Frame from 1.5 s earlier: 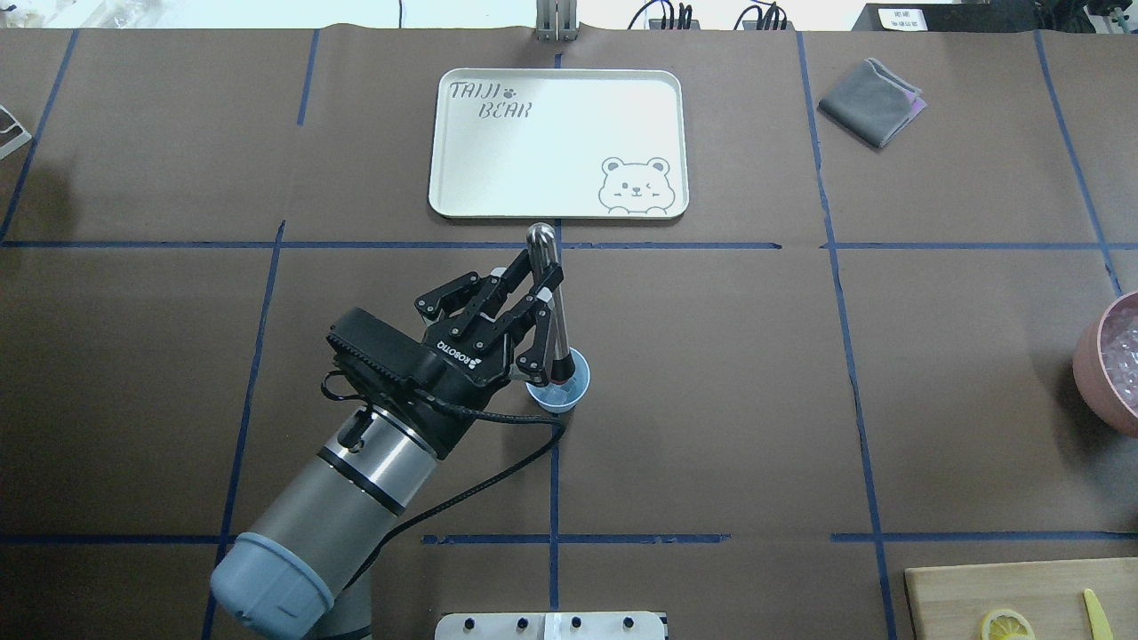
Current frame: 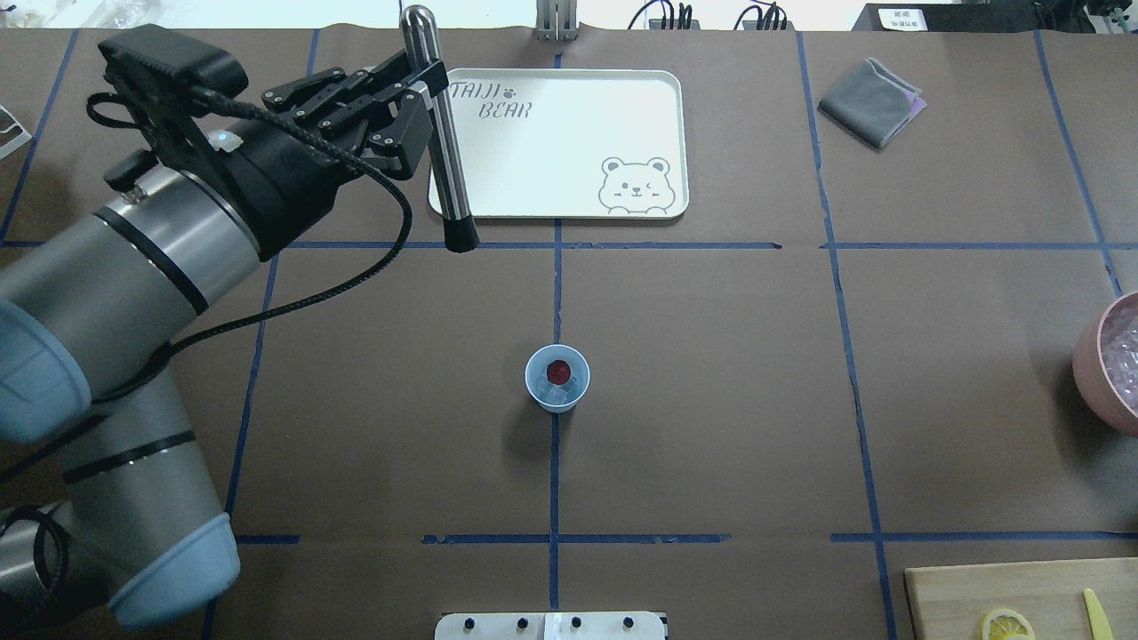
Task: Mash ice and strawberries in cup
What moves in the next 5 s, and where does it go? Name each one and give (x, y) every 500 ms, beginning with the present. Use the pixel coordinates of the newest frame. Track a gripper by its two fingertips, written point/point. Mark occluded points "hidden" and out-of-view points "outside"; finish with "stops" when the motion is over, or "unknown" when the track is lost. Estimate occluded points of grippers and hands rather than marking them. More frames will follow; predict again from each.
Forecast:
steel muddler with black tip: (441, 133) (291, 145) (145, 162) (80, 273) (25, 323) (2, 316) (1, 315) (0, 313) (1, 316) stops
robot's left gripper: (415, 61)/(440, 70) (289, 30)/(312, 37) (142, 94)/(166, 100) (85, 217)/(109, 219) (27, 279)/(50, 279) outside/(13, 294) outside/(14, 292) outside/(8, 292) outside/(7, 289) outside/(7, 289) outside/(21, 287)

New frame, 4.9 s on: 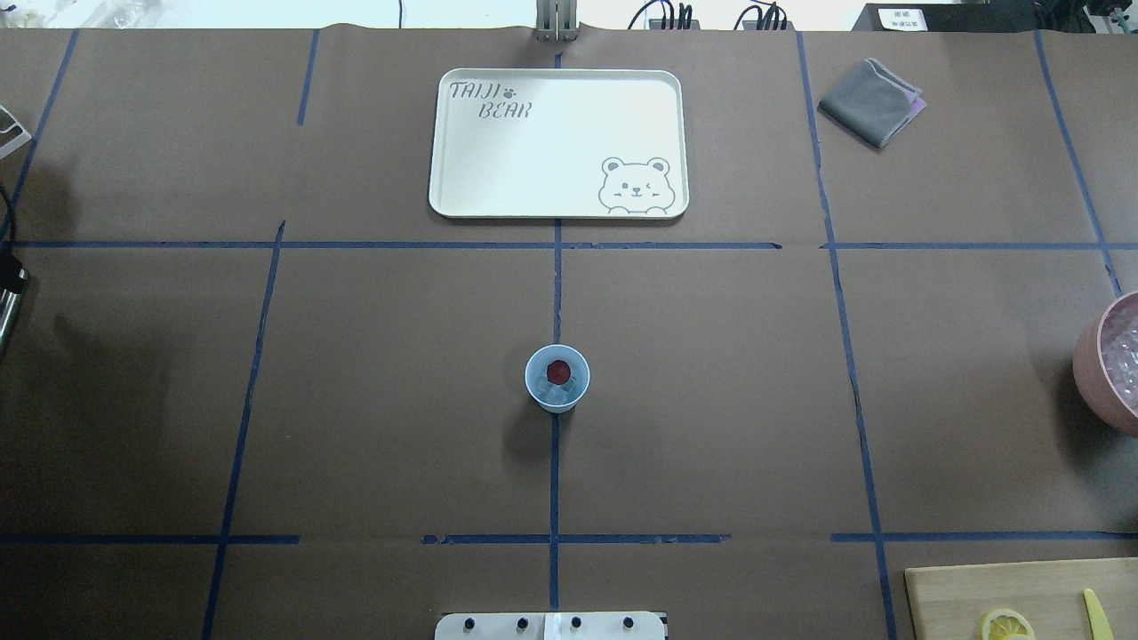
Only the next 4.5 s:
robot's left gripper: outside/(17, 287) outside/(24, 280) outside outside outside outside outside stops

